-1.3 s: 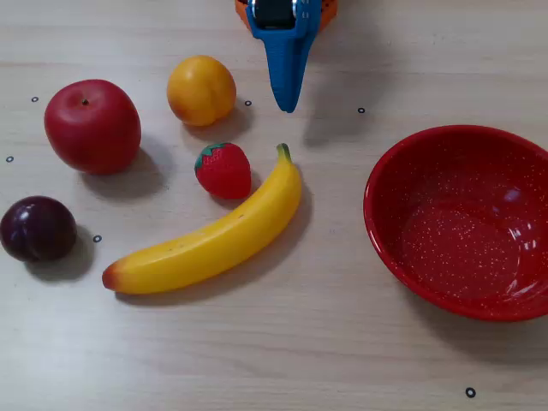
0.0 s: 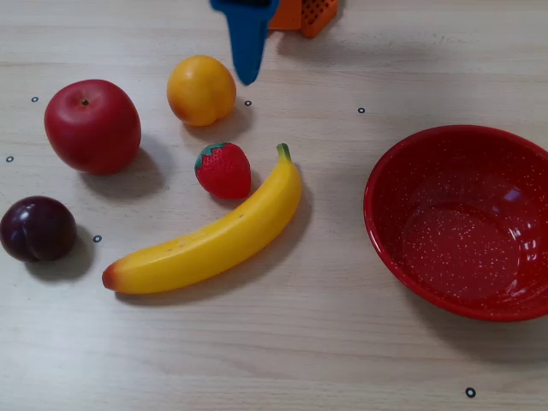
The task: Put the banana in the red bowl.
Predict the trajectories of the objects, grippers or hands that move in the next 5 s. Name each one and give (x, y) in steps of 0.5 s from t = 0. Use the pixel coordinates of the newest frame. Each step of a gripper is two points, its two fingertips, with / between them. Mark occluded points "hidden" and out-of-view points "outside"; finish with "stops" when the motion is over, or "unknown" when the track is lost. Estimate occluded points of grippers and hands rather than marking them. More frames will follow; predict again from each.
yellow banana: (219, 241) (219, 241) (219, 241) (217, 239) (214, 236) (231, 224) (252, 187) (318, 113) (521, 96) (474, 180) (444, 195)
red strawberry: (223, 170) (223, 170) (223, 170) hidden hidden (185, 160) (187, 155) (187, 162) (179, 161) (174, 158) (172, 158)
blue gripper: (247, 84)/(247, 80) (240, 164)/(228, 137) (232, 244)/(209, 194) (231, 265)/(207, 211) (231, 271)/(208, 218) (239, 266)/(227, 209) (261, 235)/(252, 172) (344, 160)/(318, 98) (546, 146)/(497, 83) (498, 222)/(456, 169) (452, 267)/(401, 192)

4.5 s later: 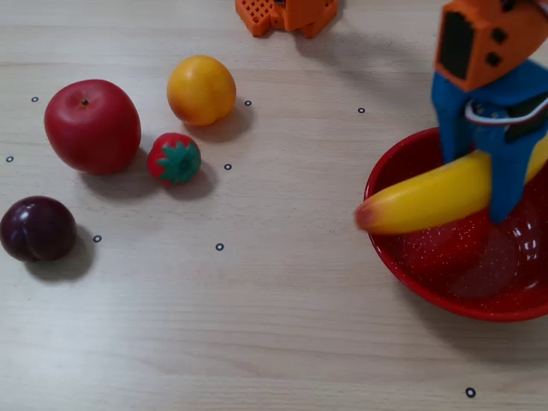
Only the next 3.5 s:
yellow banana: (474, 180) (444, 195) (431, 217) stops
blue gripper: (498, 222)/(456, 169) (452, 267)/(401, 192) (524, 205)/(438, 161) outside outside (277, 19)/(277, 15) (283, 113)/(277, 110) (283, 113)/(277, 110)

